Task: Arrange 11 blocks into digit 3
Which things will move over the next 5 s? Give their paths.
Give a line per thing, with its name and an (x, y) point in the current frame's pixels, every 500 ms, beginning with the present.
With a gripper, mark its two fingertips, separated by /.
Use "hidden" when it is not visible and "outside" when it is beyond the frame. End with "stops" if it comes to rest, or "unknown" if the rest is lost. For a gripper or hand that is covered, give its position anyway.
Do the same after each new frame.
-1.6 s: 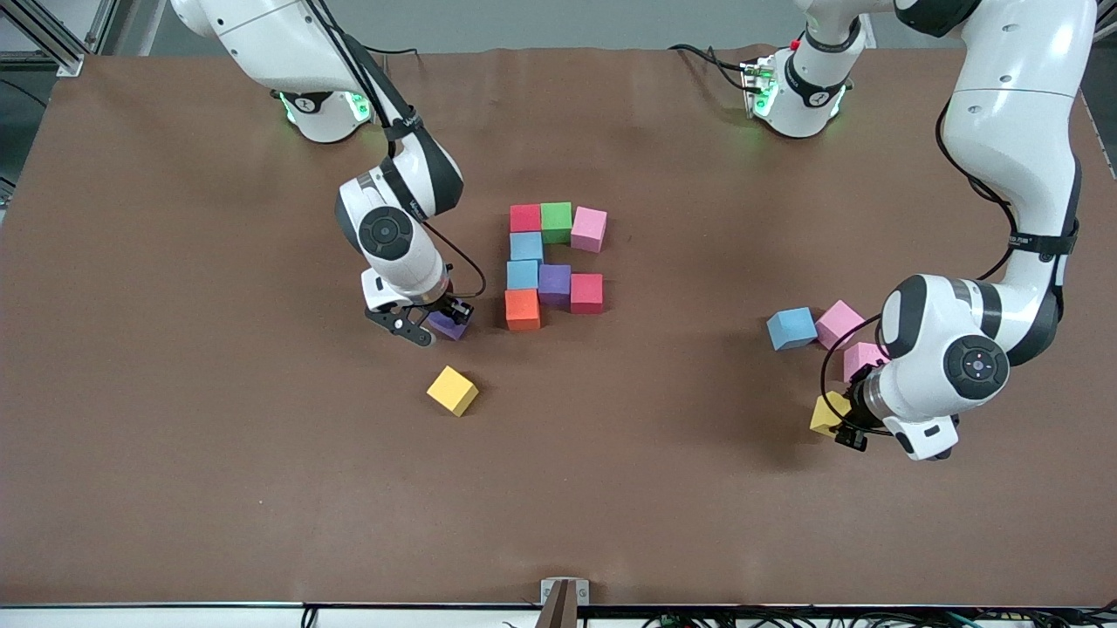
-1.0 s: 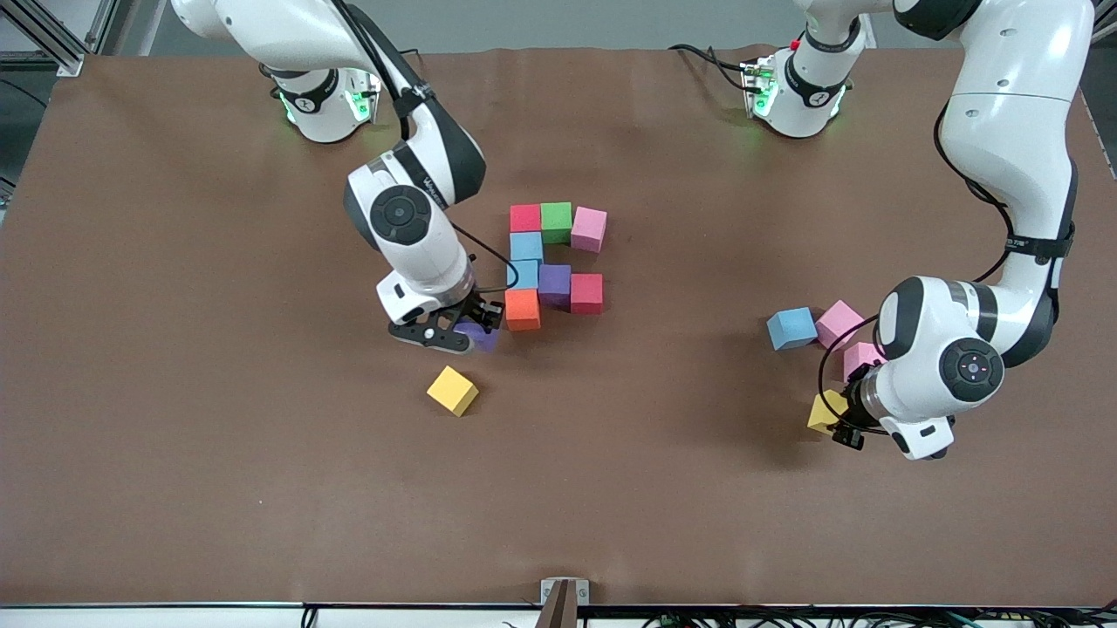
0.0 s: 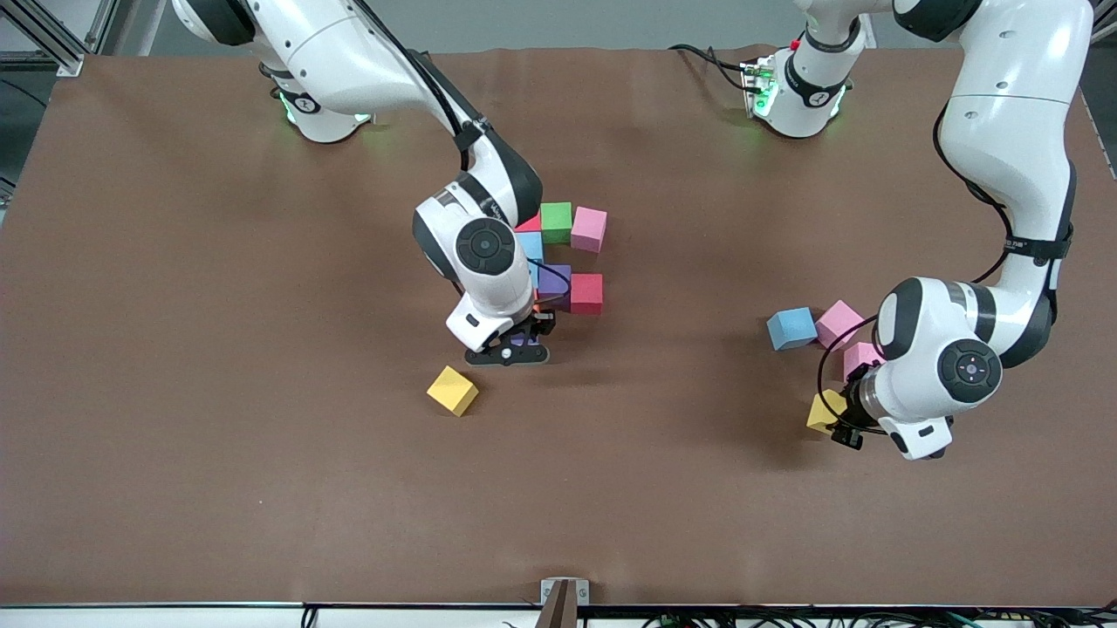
yellow block: (829, 412) (829, 412) (829, 412) (828, 412) (827, 412) (827, 412) (827, 412) (809, 410) (741, 400) (660, 377) (604, 356)
robot's left gripper: (833, 428)/(839, 402) (833, 428)/(839, 402) (833, 428)/(839, 402) (832, 428)/(839, 401) (831, 427)/(838, 401) (830, 427)/(837, 401) (830, 427)/(837, 401) (822, 428)/(828, 401) (745, 418)/(745, 390) (657, 388)/(656, 361) (604, 367)/(603, 341)
robot's right gripper: (505, 338)/(532, 337) (506, 344)/(533, 343) (510, 341)/(537, 339) (512, 339)/(538, 337) (510, 341)/(536, 338) (509, 340)/(535, 337) (502, 340)/(538, 335) (493, 344)/(539, 338) (442, 342)/(494, 342) (377, 359)/(430, 367) (372, 370)/(416, 395)

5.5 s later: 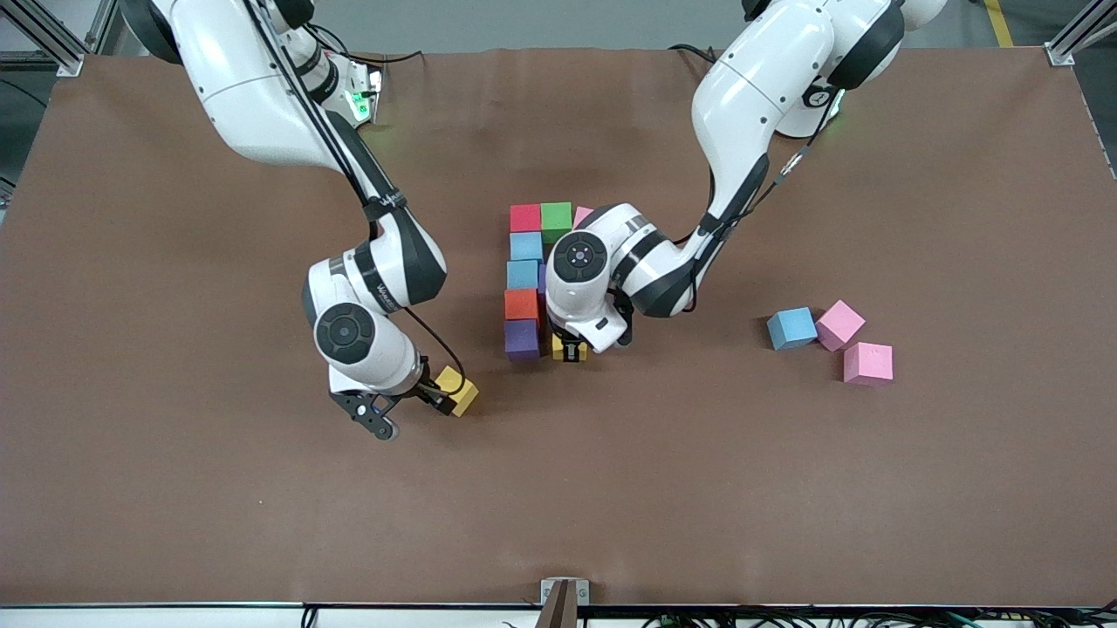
robot's left gripper: (569, 352)/(569, 327) (561, 351)/(561, 327) (554, 352)/(554, 327) (551, 362)/(550, 321) (574, 370)/(571, 324) (665, 364)/(667, 316) (783, 353)/(795, 307) (855, 358)/(876, 316) (876, 374)/(886, 331) (881, 385)/(879, 340) (871, 380)/(871, 344)
robot's right gripper: (408, 376)/(444, 404) (429, 374)/(463, 402) (432, 374)/(466, 401) (432, 374)/(466, 401) (433, 374)/(466, 401) (433, 375)/(466, 401) (433, 375)/(465, 401) (430, 382)/(460, 407) (427, 391)/(440, 402) (405, 384)/(406, 385) (321, 364)/(347, 376)

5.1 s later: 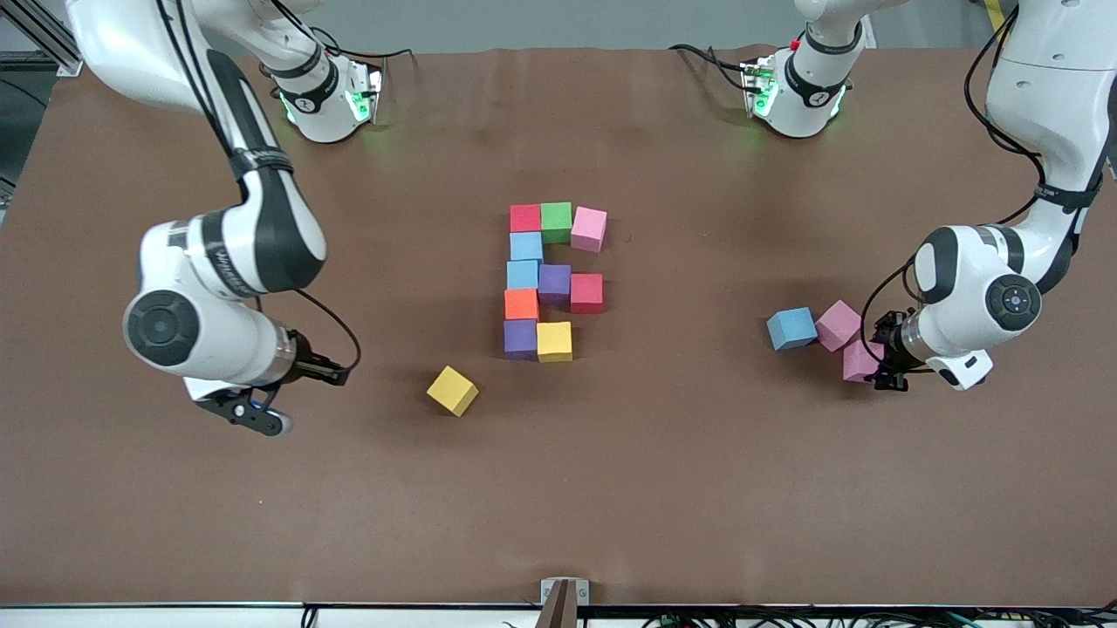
pink block: (866, 361) (843, 379) (730, 366) (649, 349) (611, 342) (596, 341) stops
robot's left gripper: (871, 380)/(870, 348) (856, 396)/(852, 366) (733, 382)/(729, 352) (648, 361)/(645, 333) (612, 355)/(609, 328) (595, 354)/(593, 327) (590, 353)/(588, 326) (592, 368)/(588, 325) (598, 357)/(597, 312) (669, 358)/(680, 310) (762, 361)/(803, 327)
robot's right gripper: (308, 360)/(340, 373) (182, 328)/(240, 333) (68, 283)/(135, 286) (34, 266)/(108, 268) (8, 265)/(86, 268) outside/(76, 235) (1, 213)/(81, 214) (9, 204)/(91, 204) (11, 205)/(89, 205) (27, 190)/(103, 188) (36, 191)/(112, 188)

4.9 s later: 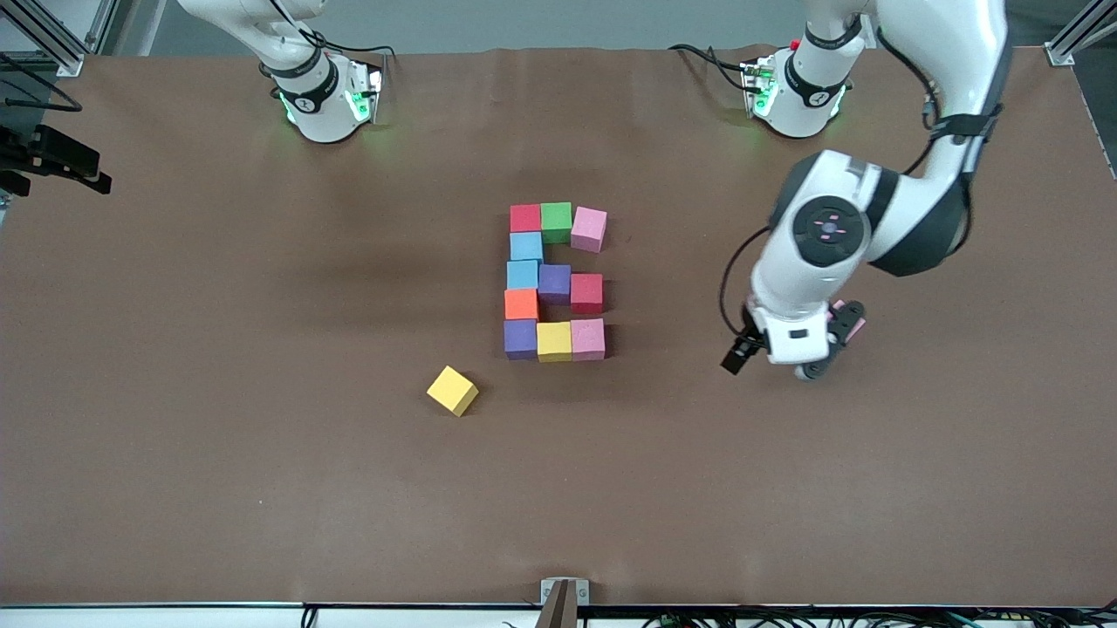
robot's left gripper: (738, 363)/(770, 322) (834, 346)/(892, 335) (949, 292)/(1019, 291) (977, 262)/(1055, 263) (988, 260)/(1066, 260) (992, 260)/(1071, 260) (1003, 258)/(1083, 258) (1007, 256)/(1089, 255) stops

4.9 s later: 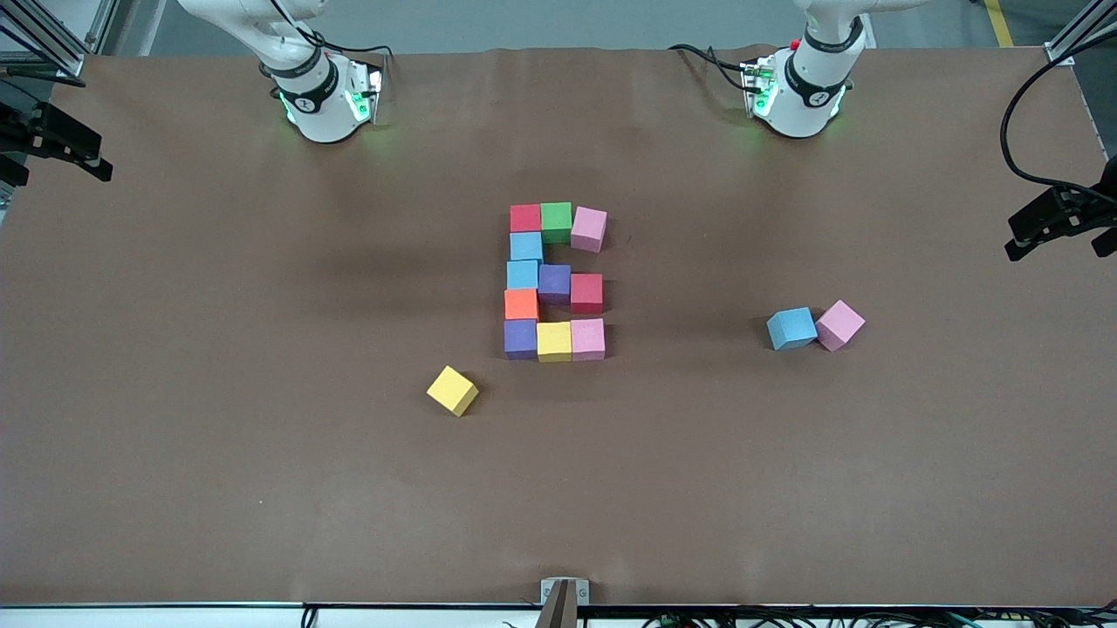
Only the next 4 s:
robot's left gripper: (1011, 256)/(1091, 252) (1014, 256)/(1095, 251) (1023, 249)/(1102, 242) (1014, 248)/(1092, 243) (1003, 238)/(1079, 233) (1000, 239)/(1077, 234) (999, 240)/(1075, 235) (998, 240)/(1074, 235) (992, 242)/(1066, 238)

